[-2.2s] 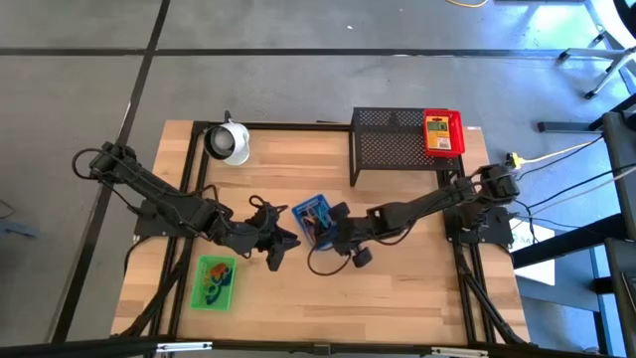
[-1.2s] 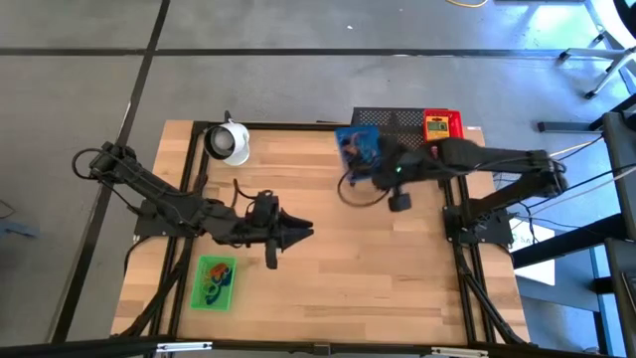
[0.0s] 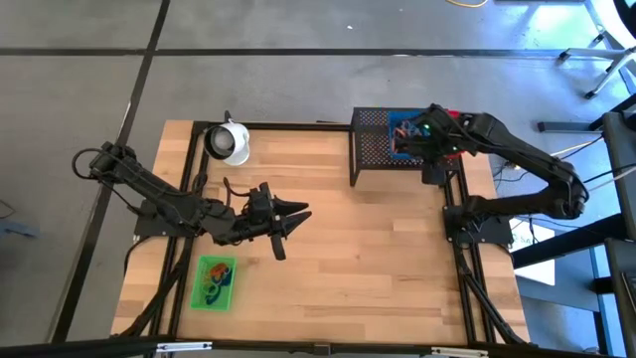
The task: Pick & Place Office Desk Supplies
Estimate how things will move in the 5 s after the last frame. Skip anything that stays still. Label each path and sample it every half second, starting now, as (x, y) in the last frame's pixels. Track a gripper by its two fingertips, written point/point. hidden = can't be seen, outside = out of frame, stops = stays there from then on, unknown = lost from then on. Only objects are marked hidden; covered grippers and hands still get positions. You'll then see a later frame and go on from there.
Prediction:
green basket with cables: (213, 282) (213, 282) (213, 282) (213, 282) (213, 282) (213, 282) (213, 282) (213, 282) (213, 282) (214, 281) (256, 232)
robot's left gripper: (309, 206)/(311, 212) (309, 206)/(311, 212) (309, 206)/(311, 212) (309, 206)/(311, 212) (313, 233)/(314, 242) (244, 301)/(245, 309) (216, 316)/(214, 325) (222, 314)/(219, 324) (218, 304)/(216, 313) (221, 304)/(221, 308) (256, 266)/(256, 267)
robot's right gripper: (415, 157)/(415, 156) (416, 154)/(416, 153) (414, 154)/(414, 148) (416, 149)/(418, 137) (403, 152)/(407, 142) (398, 160)/(401, 148) (396, 160)/(400, 148) (392, 160)/(395, 148) (385, 163)/(389, 152) (387, 164)/(390, 152) (388, 173)/(390, 164)

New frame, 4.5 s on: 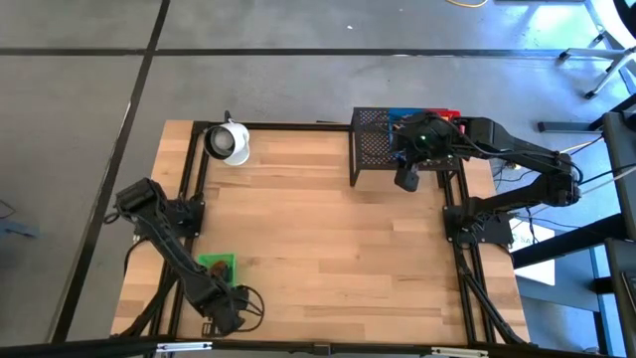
green basket with cables: (214, 281) (256, 232) (287, 192) (296, 176) stops
robot's left gripper: (221, 304)/(221, 308) (256, 266)/(256, 267) (300, 205)/(300, 205) (304, 194)/(304, 194) (303, 191)/(303, 193) (314, 186)/(314, 192) (295, 176)/(295, 177) (245, 162)/(245, 162) (233, 152)/(233, 152) (232, 146)/(232, 147) (232, 146)/(232, 146)
robot's right gripper: (387, 164)/(390, 152) (388, 173)/(390, 164) (386, 183)/(389, 175) (386, 183)/(388, 175) (385, 183)/(388, 175) (384, 183)/(386, 175) (360, 184)/(362, 176) (321, 187)/(322, 174) (303, 193)/(302, 181) (303, 200)/(302, 188) (304, 192)/(304, 191)

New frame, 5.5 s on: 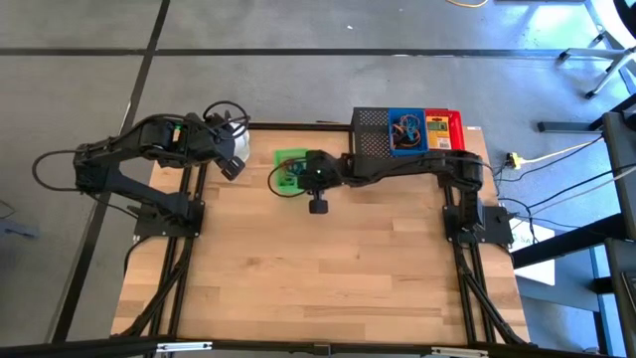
green basket with cables: (292, 171) (318, 140) (360, 124) (369, 133) stops
robot's left gripper: (231, 142)/(231, 142) (231, 142)/(231, 142) (230, 140)/(230, 140) (230, 139)/(230, 139) (230, 139)/(230, 139) (230, 139)/(230, 139) (232, 143)/(232, 143) (233, 149)/(234, 149) (213, 147)/(213, 147) (236, 157)/(236, 157) (242, 164)/(242, 164)
robot's right gripper: (300, 187)/(300, 186) (323, 160)/(323, 159) (366, 143)/(366, 142) (373, 152)/(373, 152) (376, 151)/(376, 148) (382, 153)/(382, 145) (388, 147)/(394, 139) (395, 158)/(400, 151) (398, 175)/(401, 166) (395, 183)/(396, 175) (390, 192)/(389, 183)

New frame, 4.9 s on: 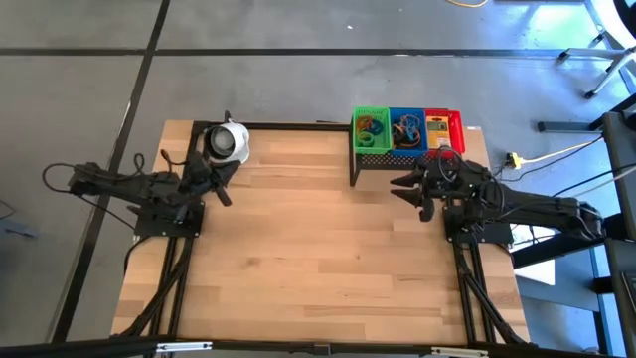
robot's left gripper: (241, 161)/(241, 162) (246, 172)/(246, 172) (249, 179)/(250, 179) stops

